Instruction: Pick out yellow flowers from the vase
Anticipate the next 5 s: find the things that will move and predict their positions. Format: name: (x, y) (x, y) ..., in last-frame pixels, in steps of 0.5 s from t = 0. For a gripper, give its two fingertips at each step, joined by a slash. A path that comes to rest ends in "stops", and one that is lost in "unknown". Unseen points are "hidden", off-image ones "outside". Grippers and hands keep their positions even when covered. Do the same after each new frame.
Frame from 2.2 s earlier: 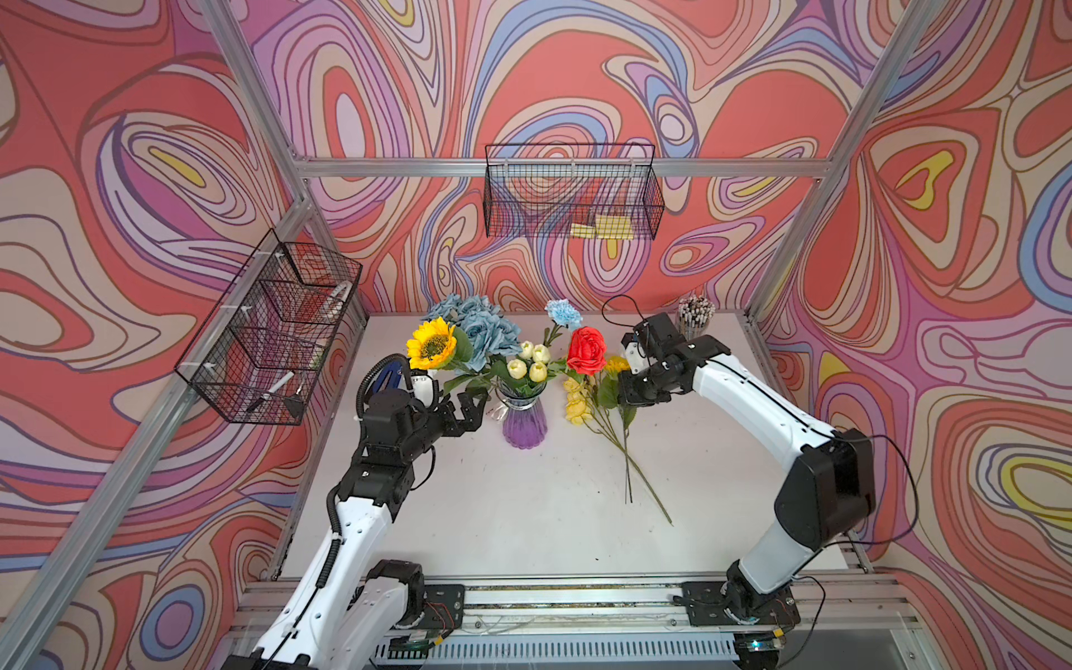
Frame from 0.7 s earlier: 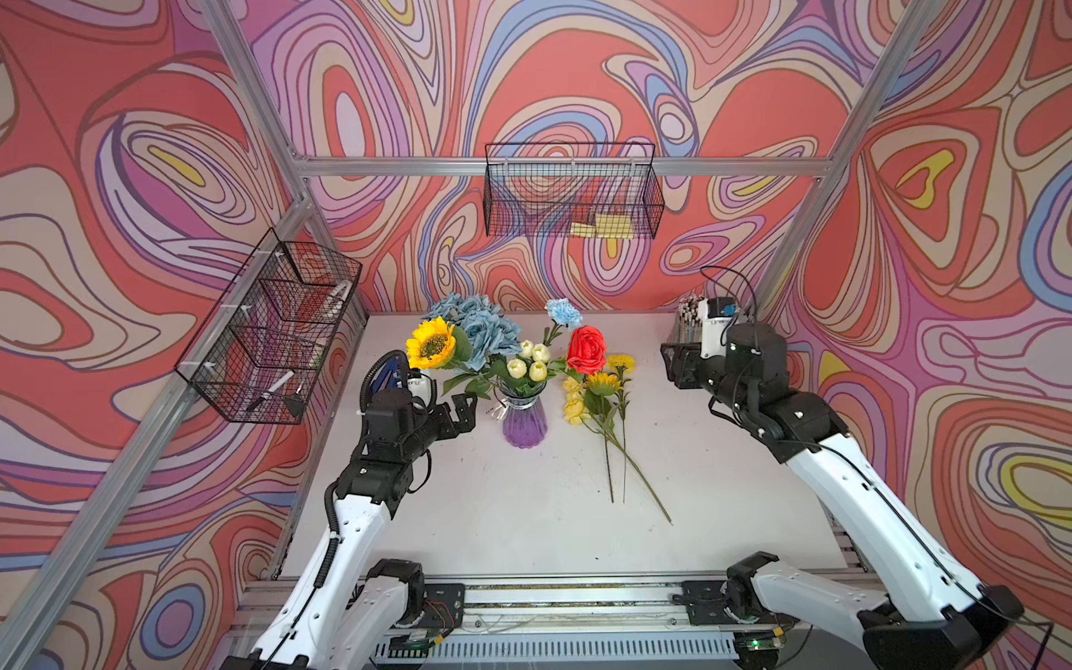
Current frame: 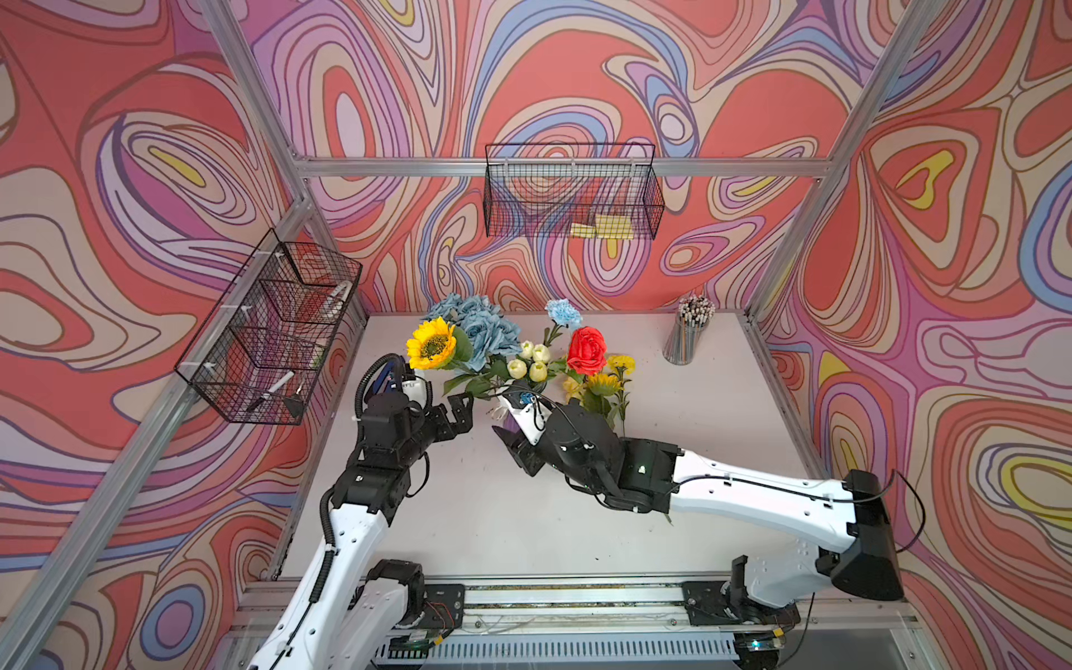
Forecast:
large yellow sunflower: (452, 362) (448, 364) (444, 366) (448, 365) (451, 362) (450, 361) (449, 360) (448, 358) (449, 352) (455, 338) (493, 298)
right gripper: (494, 429)/(509, 417) (484, 415)/(497, 403) (473, 401)/(485, 389) (478, 385)/(491, 375) (472, 407)/(484, 395) (457, 414)/(469, 401) (446, 394)/(458, 382) (444, 380)/(455, 371) (446, 368)/(455, 362) (453, 357)/(460, 352) (483, 308)/(491, 301)

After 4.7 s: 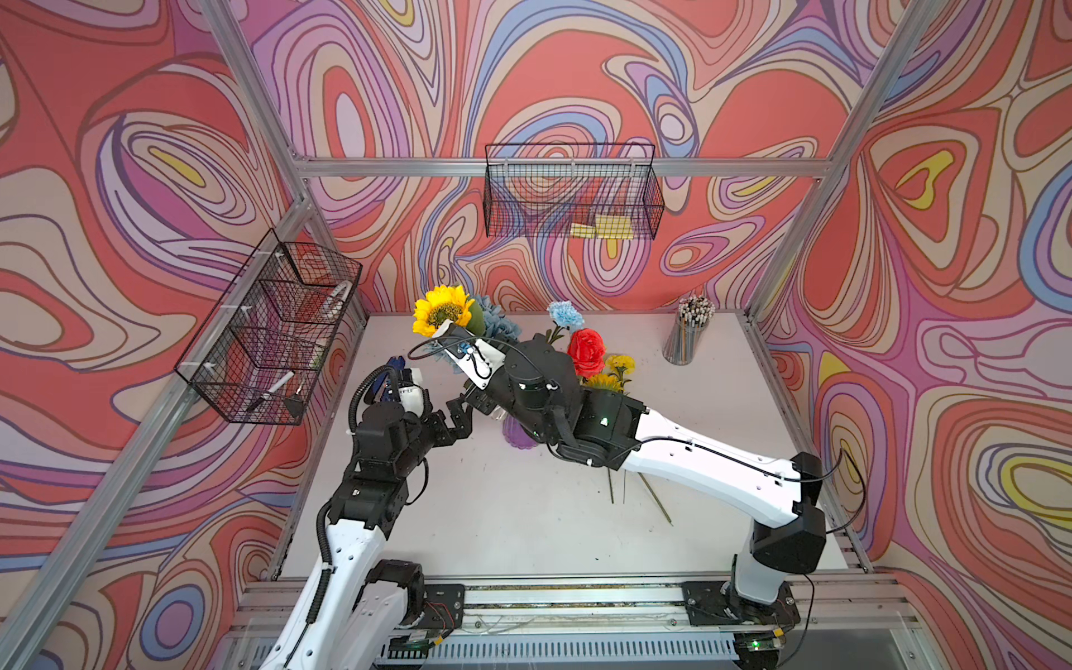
large yellow sunflower: (461, 332) (514, 276) (596, 280) (635, 375) (640, 417) (625, 403) (610, 402) (611, 403) (620, 407) (632, 407) (632, 407)
left gripper: (472, 402)/(471, 430) (477, 400)/(474, 430) (479, 397)/(476, 427) (481, 396)/(477, 426) (482, 395)/(477, 425) (482, 395)/(477, 425) (482, 395)/(477, 425) (478, 394)/(475, 423) (462, 389)/(466, 417) (454, 417)/(461, 435) (447, 407)/(456, 415)
right gripper: (459, 352)/(466, 347) (499, 278)/(507, 271) (595, 273)/(601, 265) (640, 362)/(646, 364) (647, 396)/(652, 402) (628, 375)/(634, 380) (607, 367)/(614, 373) (607, 364)/(617, 375) (630, 342)/(638, 368) (682, 394)/(678, 417) (688, 385)/(683, 412)

